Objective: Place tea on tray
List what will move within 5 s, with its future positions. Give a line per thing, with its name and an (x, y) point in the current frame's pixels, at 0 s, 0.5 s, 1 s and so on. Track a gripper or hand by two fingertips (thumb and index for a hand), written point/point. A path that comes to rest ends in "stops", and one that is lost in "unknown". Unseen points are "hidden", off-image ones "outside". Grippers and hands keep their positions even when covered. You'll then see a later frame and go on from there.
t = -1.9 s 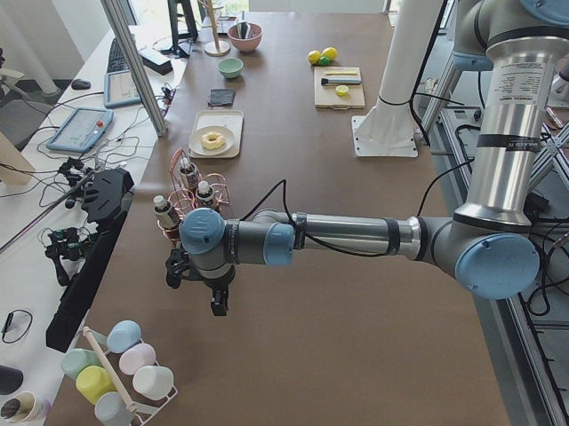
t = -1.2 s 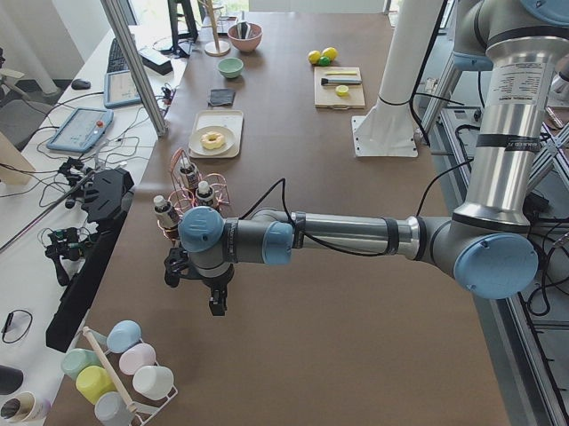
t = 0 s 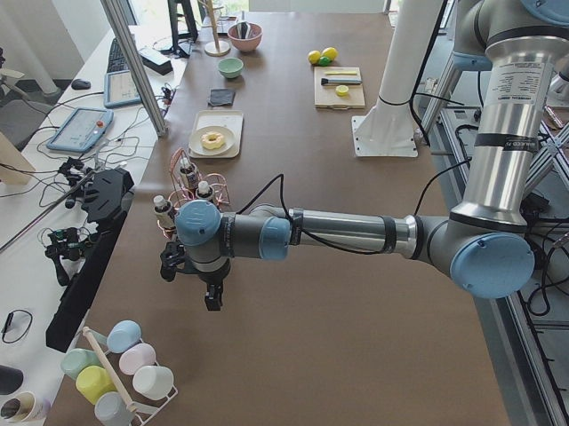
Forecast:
robot's left gripper: (218, 304)/(222, 272) (218, 303)/(222, 271) (218, 303)/(222, 271) (219, 304)/(223, 272) (221, 306)/(225, 274) (220, 302)/(224, 270) (213, 248)/(223, 219) (209, 192)/(225, 171) (209, 172)/(222, 152) (206, 186)/(219, 167) (204, 193)/(214, 173)

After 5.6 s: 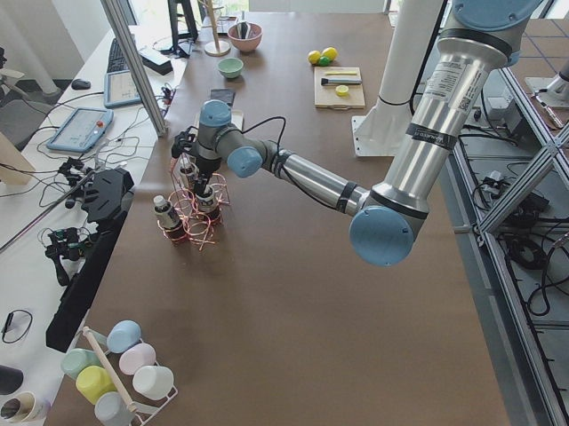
tea bottle with white cap: (209, 203) (207, 201) (204, 199) (202, 189) (200, 174) (216, 158) (248, 139) (268, 122) (280, 116) (290, 112) (289, 114)
robot's left gripper: (200, 196)/(209, 177) (201, 194)/(207, 182) (199, 189)/(202, 181) (193, 176)/(197, 169) (184, 152)/(188, 145) (208, 136)/(212, 129) (245, 120)/(247, 114) (267, 97)/(267, 91) (284, 88)/(284, 83) (290, 95)/(289, 90) (288, 98)/(288, 94)

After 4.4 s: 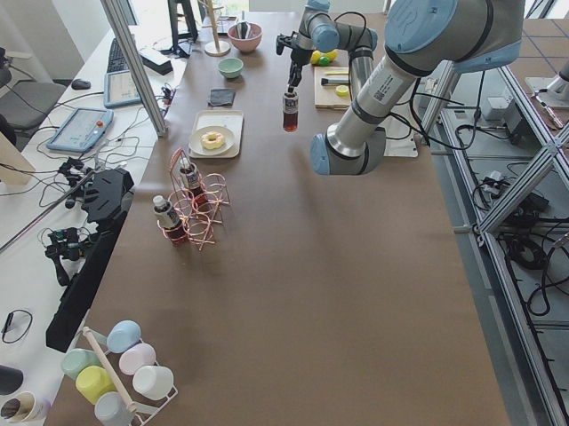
hand on the left: outside outside outside (59, 95)/(62, 99) (69, 88)/(74, 91) (80, 81)/(86, 84) (87, 77)/(93, 80) stops
hand on the right: outside outside outside (66, 84)/(71, 88) (88, 66)/(95, 66) (110, 47)/(119, 45) (123, 36)/(133, 33) (123, 36)/(133, 33) (100, 30)/(107, 26) (59, 19)/(61, 14) (27, 10)/(24, 4)
robot's left gripper: (289, 94)/(289, 89) (288, 98)/(288, 93) (287, 99)/(287, 95) (287, 101)/(287, 96) (287, 104)/(287, 97) (283, 100)/(285, 87) (262, 109)/(264, 95) (238, 127)/(242, 112) (231, 167)/(232, 150) (215, 219)/(221, 199) (210, 261)/(218, 234)
robot's right gripper: (287, 5)/outside (288, 5)/outside (288, 5)/outside (288, 5)/outside (287, 4)/outside (287, 4)/outside (284, 2)/outside (271, 1)/outside (254, 10)/(253, 3) (254, 42)/(254, 34) (263, 62)/(262, 53)

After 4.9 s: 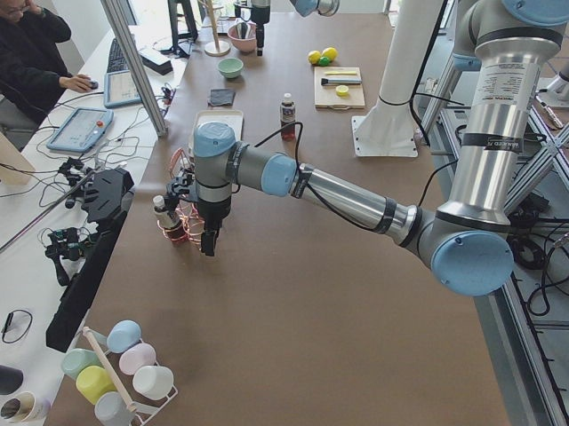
tea bottle with white cap: (288, 118) (288, 118) (288, 118) (288, 118) (288, 118) (288, 118) (288, 118) (280, 110) (271, 101) (251, 97) (227, 94)
hand on the right: (27, 10)/(24, 4) (28, 12)/(25, 5) (29, 13)/(26, 7) (30, 15)/(28, 8) (31, 17)/(28, 10) (31, 18)/(28, 11) (32, 17)/(28, 11) (50, 27)/(51, 22) (71, 39)/(76, 35) (90, 42)/(97, 39) (108, 42)/(117, 40)
robot's left gripper: (210, 255)/(217, 229) (209, 272)/(217, 244) (210, 278)/(218, 250) (210, 280)/(218, 251) (209, 280)/(217, 252) (208, 281)/(217, 252) (208, 281)/(216, 252) (205, 284)/(214, 256) (205, 286)/(214, 257) (203, 285)/(212, 256) (199, 282)/(209, 254)
robot's right gripper: (261, 60)/(261, 51) (272, 78)/(270, 68) (283, 91)/(280, 80) (283, 100)/(281, 89) (285, 103)/(283, 93) (286, 104)/(285, 95) (288, 105)/(287, 97) (286, 104)/(286, 100) (275, 88)/(275, 84) (249, 73)/(249, 69) (221, 76)/(222, 72)

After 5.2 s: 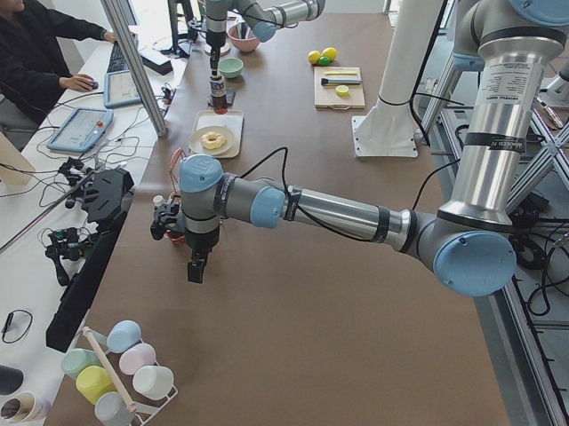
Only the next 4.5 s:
hand on the right: (115, 43)/(124, 40) (124, 38)/(136, 34) (121, 39)/(134, 34) (119, 40)/(132, 35) (119, 40)/(131, 36) (118, 40)/(130, 36) stops
robot's left gripper: (198, 281)/(208, 253) (197, 281)/(206, 252) (193, 281)/(203, 253) (192, 281)/(202, 253) (192, 280)/(202, 252) (199, 287)/(208, 258) (218, 301)/(224, 271) (227, 304)/(232, 273) (233, 310)/(236, 279) (234, 312)/(237, 280)
robot's right gripper: (216, 78)/(217, 74) (212, 85)/(213, 81) (214, 88)/(215, 84) (212, 87)/(214, 76) (218, 74)/(221, 64) (244, 53)/(246, 42) (266, 35)/(264, 23) (284, 13)/(282, 4) stops

